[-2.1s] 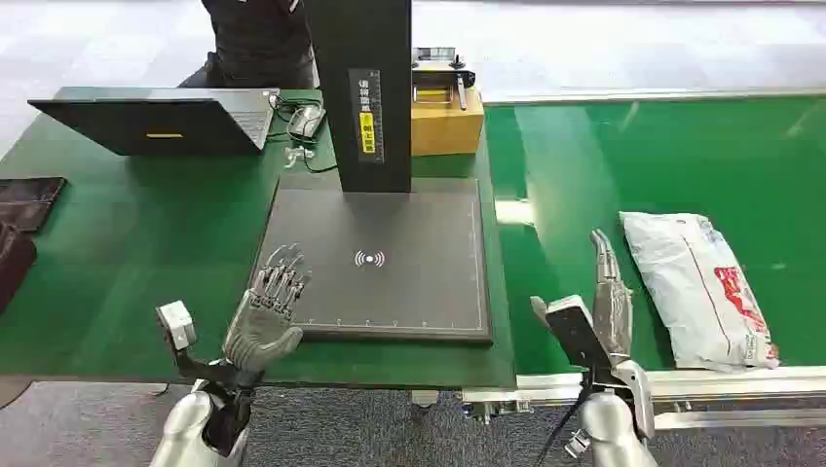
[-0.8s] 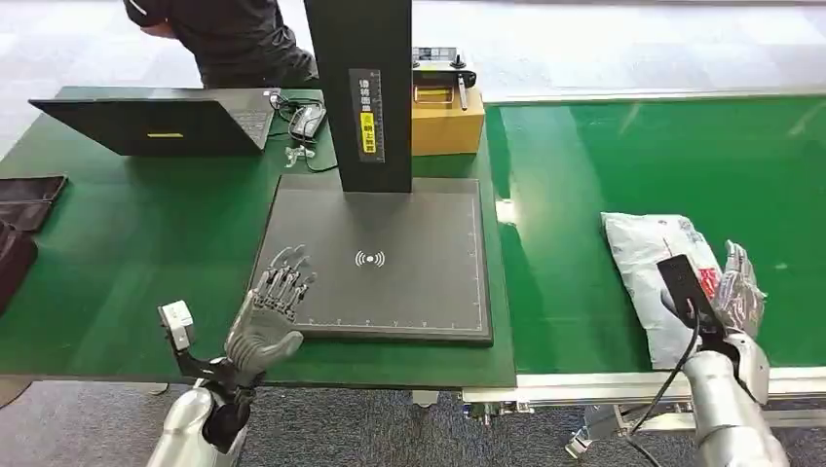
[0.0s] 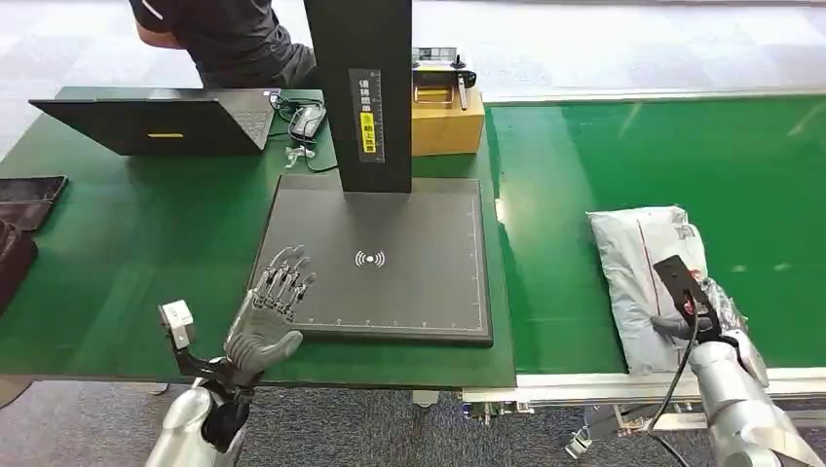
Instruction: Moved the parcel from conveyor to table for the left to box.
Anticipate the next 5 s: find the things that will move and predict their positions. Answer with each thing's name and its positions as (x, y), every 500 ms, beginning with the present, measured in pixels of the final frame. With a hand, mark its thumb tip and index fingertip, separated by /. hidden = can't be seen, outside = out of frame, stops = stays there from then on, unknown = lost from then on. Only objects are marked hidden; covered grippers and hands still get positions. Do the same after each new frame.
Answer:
white plastic parcel with red print: (656, 288) (647, 292) (641, 289) (636, 288) (684, 232) (622, 204) (561, 176) (454, 211) (420, 223) (405, 233) (396, 242)
left robot hand: (299, 334)/(314, 276) (299, 326)/(314, 268) (299, 323)/(312, 268) (298, 323)/(311, 271) (296, 330)/(307, 276) (293, 324)/(305, 269) (290, 317)/(302, 262) (285, 317)/(298, 261) (286, 320)/(299, 265) (289, 310)/(301, 255) (292, 297)/(302, 243)
right robot hand: (652, 321)/(701, 276) (640, 326)/(689, 293) (639, 324)/(679, 295) (638, 317)/(670, 294) (671, 283)/(710, 246) (633, 257)/(661, 214) (595, 232)/(612, 182) (511, 245)/(502, 199) (470, 243)/(450, 205) (451, 245)/(424, 202) (438, 248)/(404, 196)

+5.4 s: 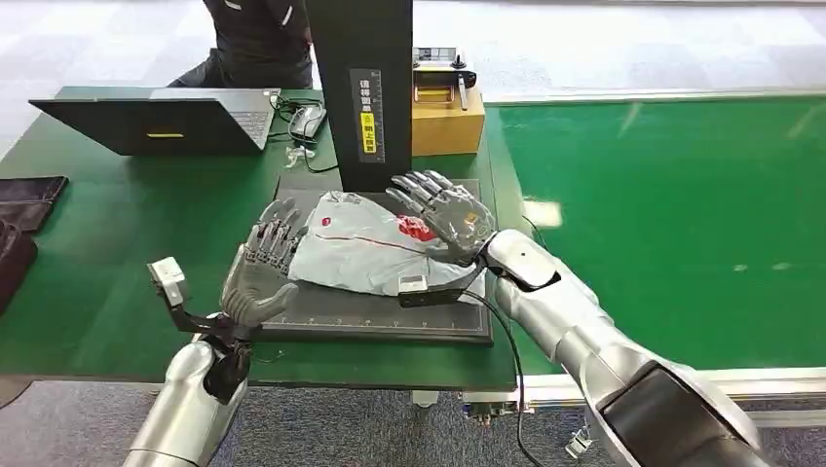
white plastic parcel with red print: (388, 249) (388, 250) (388, 252) (391, 252) (393, 252) (396, 252) (396, 252) (399, 256) (387, 264) (298, 253) (209, 242)
left robot hand: (294, 286)/(303, 232) (284, 290)/(294, 233) (274, 293)/(284, 235) (285, 304)/(295, 245) (296, 315)/(305, 255) (355, 304)/(333, 240) (372, 274)/(357, 201) (360, 284)/(358, 226) (340, 274)/(341, 232) (256, 278)/(249, 239) (173, 282)/(156, 246)
right robot hand: (427, 250)/(388, 191) (427, 237)/(420, 165) (426, 224)/(452, 139) (471, 263)/(515, 193) (516, 302)/(578, 247) (514, 320)/(576, 268) (512, 328)/(573, 276) (515, 334)/(576, 284) (518, 337)/(578, 288) stops

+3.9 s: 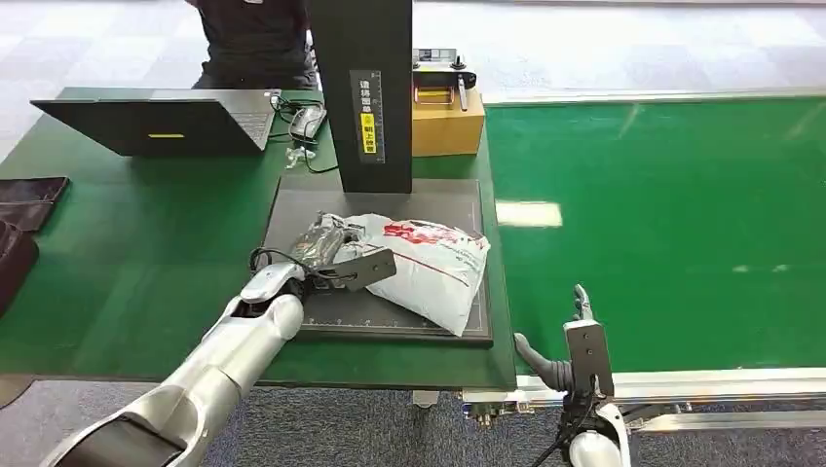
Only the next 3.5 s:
white plastic parcel with red print: (405, 266) (316, 255) (227, 244) (169, 247) (158, 271) (154, 281) stops
left robot hand: (356, 273)/(360, 231) (273, 277)/(267, 238) (189, 281)/(174, 245) (161, 281)/(129, 240) (214, 274)/(154, 219) (262, 281)/(225, 222) (312, 297)/(304, 242) (347, 306)/(333, 254)
right robot hand: (518, 337)/(578, 288) (518, 338)/(579, 289) (519, 340)/(579, 290) (512, 335)/(572, 282) (496, 320)/(554, 262) (492, 313)/(550, 249) (496, 315)/(554, 248) (499, 320)/(556, 254)

